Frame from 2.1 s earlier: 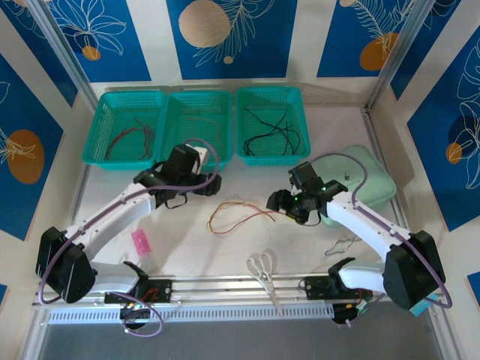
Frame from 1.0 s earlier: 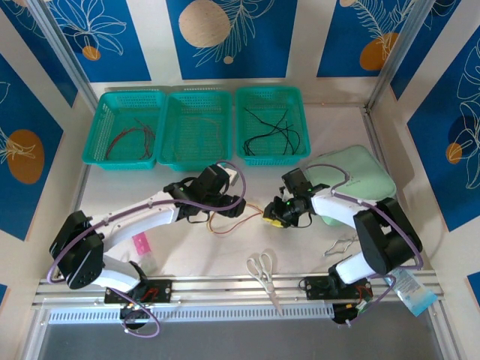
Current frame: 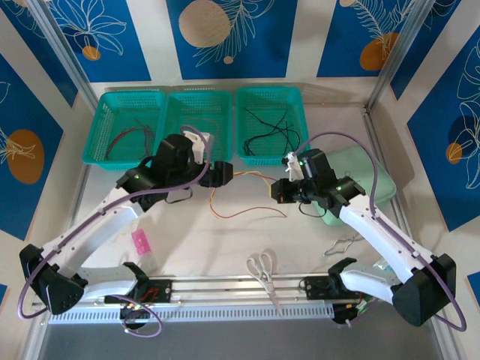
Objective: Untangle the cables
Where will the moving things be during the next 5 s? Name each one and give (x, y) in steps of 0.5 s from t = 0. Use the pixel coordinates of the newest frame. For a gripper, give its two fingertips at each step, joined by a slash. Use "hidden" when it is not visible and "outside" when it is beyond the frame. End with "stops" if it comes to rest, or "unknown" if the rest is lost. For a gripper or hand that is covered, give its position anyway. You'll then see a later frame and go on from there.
red cable: (243, 196) (250, 162) (261, 129) (271, 108) (268, 100) (251, 97) (234, 94) (165, 125) (182, 104) (163, 74) (170, 85)
yellow cable: (237, 185) (248, 152) (265, 119) (277, 94) (273, 87) (295, 84) (318, 80) (334, 80) (291, 96) (231, 119) (200, 118)
robot's left gripper: (212, 166)/(232, 170) (212, 166)/(230, 174) (204, 144)/(222, 153) (230, 141)/(241, 151) (242, 123)/(249, 132) (234, 121)/(234, 121) (181, 119)/(182, 119) (163, 119)/(163, 120) (157, 111)/(157, 111) (144, 76)/(145, 76) (150, 81)/(151, 81)
robot's right gripper: (272, 191)/(272, 191) (278, 170)/(278, 170) (305, 133)/(305, 133) (317, 117)/(317, 117) (315, 114)/(316, 114) (323, 110)/(323, 110) (348, 118)/(348, 118) (367, 117)/(367, 117) (319, 123)/(320, 123) (263, 125)/(263, 125) (229, 125)/(229, 125)

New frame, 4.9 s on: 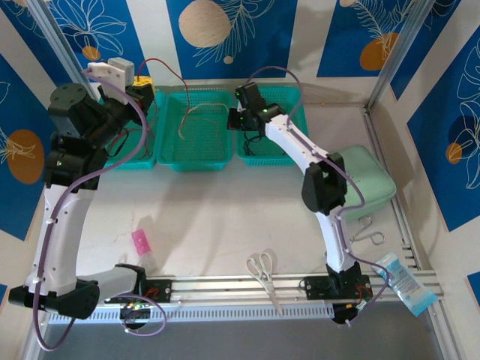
red cable: (169, 84) (173, 91) (161, 93) (145, 99) (132, 113) (133, 125) (134, 134) stops
yellow cable: (202, 115) (194, 132) (197, 138) stops
robot's left gripper: (150, 80)/(150, 80) (152, 87)/(153, 87) (145, 91)/(146, 91) (124, 82)/(125, 82) (119, 95)/(119, 95) (134, 120)/(134, 120) (137, 134)/(137, 134) (122, 138)/(144, 127) (116, 114)/(142, 105) (131, 165)/(157, 160) (132, 180)/(159, 178)
robot's right gripper: (233, 122)/(233, 122) (222, 133)/(223, 133) (218, 130)/(229, 129) (243, 115)/(255, 115) (276, 124)/(288, 125) (295, 123)/(307, 126) (305, 126)/(317, 129) (309, 126)/(322, 130) (311, 133)/(327, 139) (311, 147)/(336, 156) (306, 168)/(332, 171)

